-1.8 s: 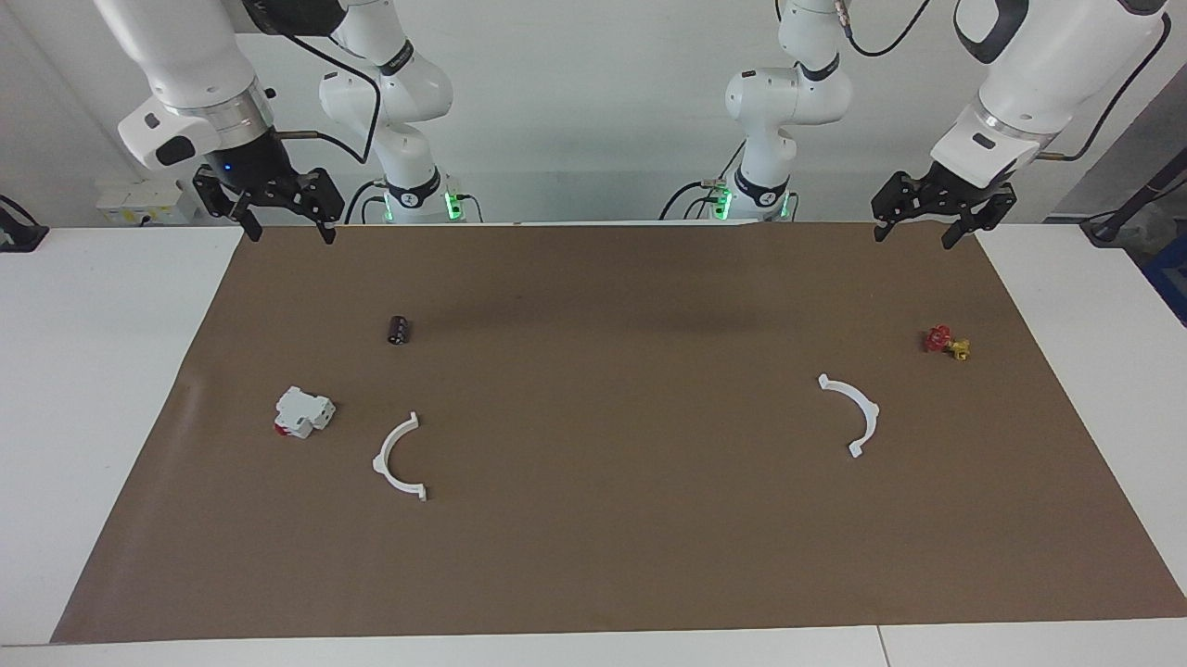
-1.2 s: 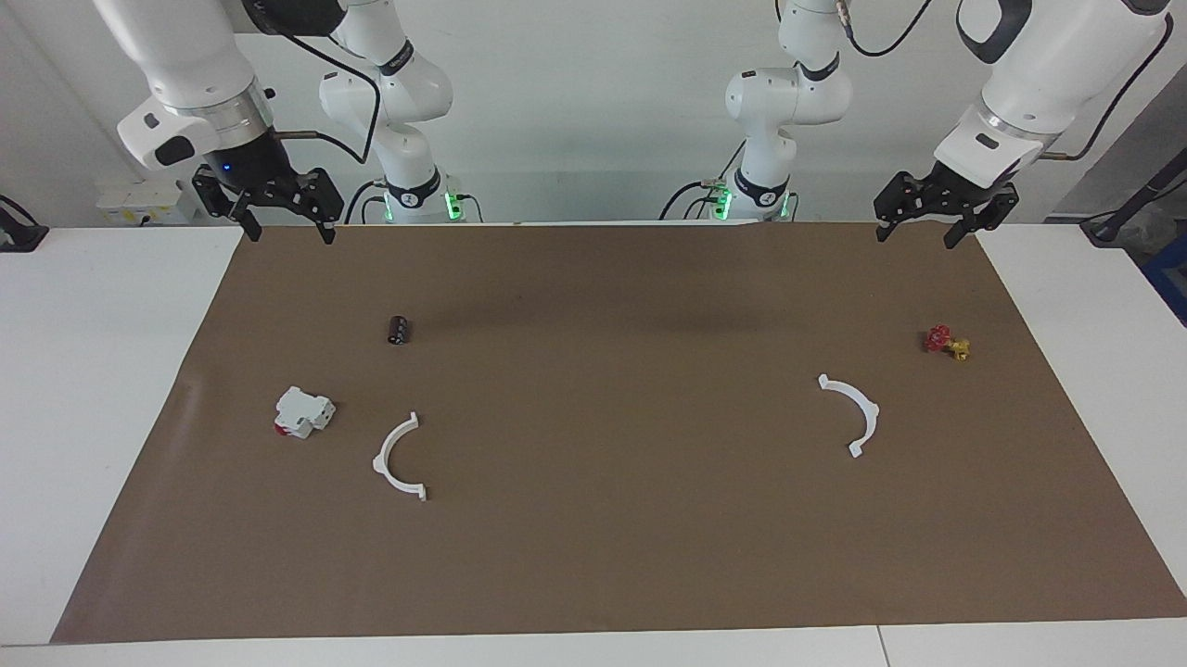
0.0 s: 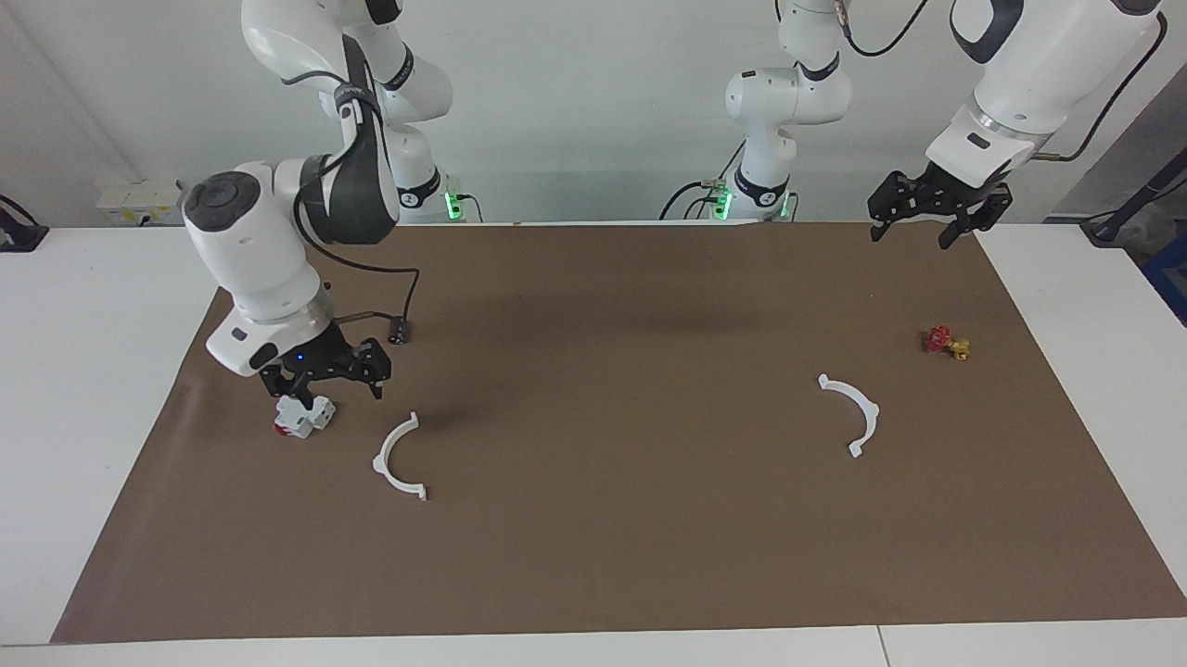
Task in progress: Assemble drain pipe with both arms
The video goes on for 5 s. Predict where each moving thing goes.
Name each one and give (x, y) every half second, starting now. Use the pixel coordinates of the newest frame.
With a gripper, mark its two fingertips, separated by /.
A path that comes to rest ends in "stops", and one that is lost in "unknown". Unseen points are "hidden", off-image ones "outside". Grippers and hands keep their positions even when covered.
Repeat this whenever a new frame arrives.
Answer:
white half-ring pipe clamp: (397, 456) (397, 456) (397, 456) (400, 451) (437, 424) (528, 386) (604, 370) (626, 374) stops
robot's left gripper: (880, 235)/(943, 241) (877, 241)/(939, 247) (883, 257)/(947, 262) (868, 293)/(928, 297) (856, 346)/(911, 348) (860, 389)/(911, 388) (862, 411)/(909, 407) (861, 417)/(901, 412) (857, 415)/(895, 409) (867, 408)/(877, 407) (853, 409)/(863, 408)
robot's right gripper: (310, 404)/(374, 394) (340, 461)/(396, 436) (352, 471)/(399, 450) (373, 468)/(387, 462) (395, 440)/(408, 437) (512, 379)/(525, 379) (591, 371)/(603, 371) (606, 377)/(617, 377) (606, 380)/(620, 380) (578, 373)/(631, 374) (429, 347)/(490, 353)

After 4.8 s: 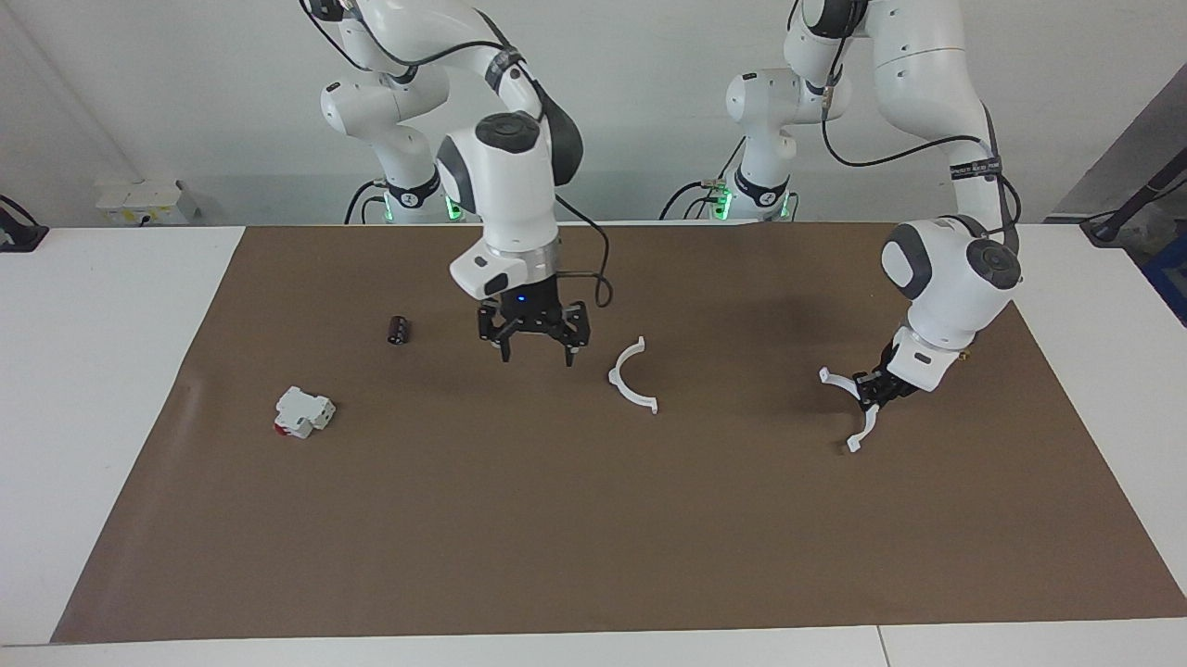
white half-ring pipe clamp: (853, 408) (809, 407) (749, 399) (708, 385) (686, 375) (677, 374) stops
robot's left gripper: (867, 408)/(877, 406) (822, 410)/(833, 409) (755, 402)/(766, 401) (719, 386)/(729, 385) (695, 375)/(705, 374) (685, 376)/(695, 375) stops
robot's right gripper: (508, 360)/(567, 364) (343, 319)/(408, 327) (231, 248)/(299, 257) (242, 248)/(310, 256) (247, 246)/(315, 254) stops

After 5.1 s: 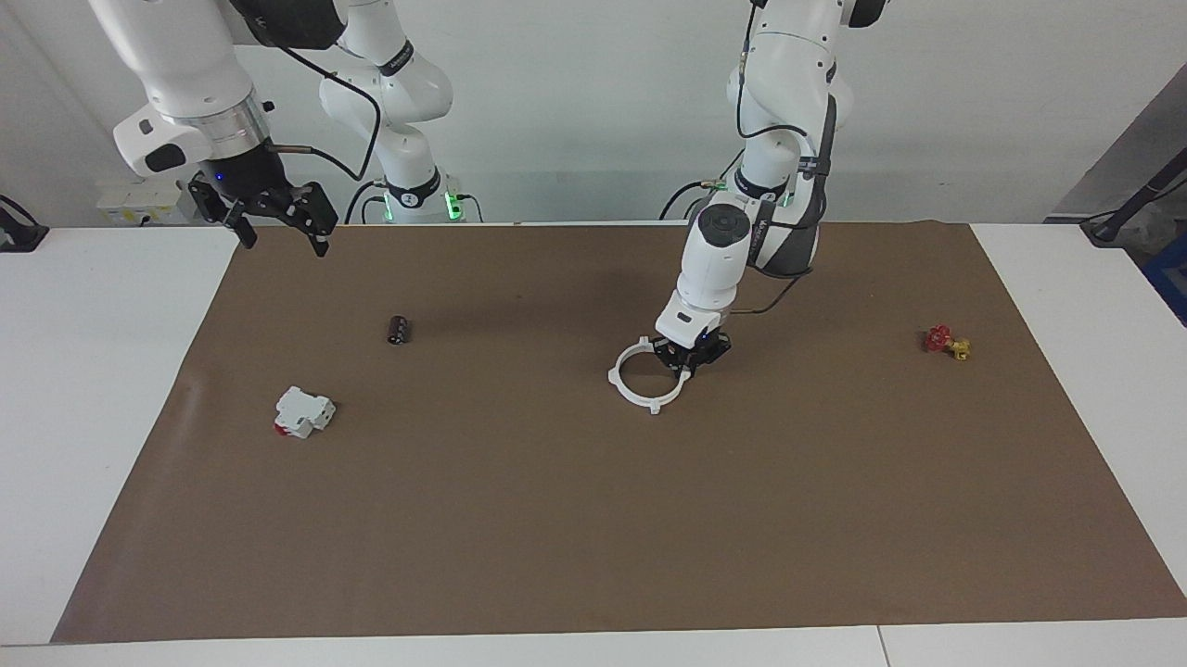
robot's left gripper: (678, 376)/(688, 375) (678, 376)/(688, 375) (666, 376)/(701, 373) (664, 376)/(711, 372) (707, 360)/(757, 360) (762, 341)/(815, 344) (828, 317)/(885, 321) (882, 281)/(945, 288) (877, 254)/(942, 264) (873, 248)/(938, 258) (874, 245)/(939, 255)

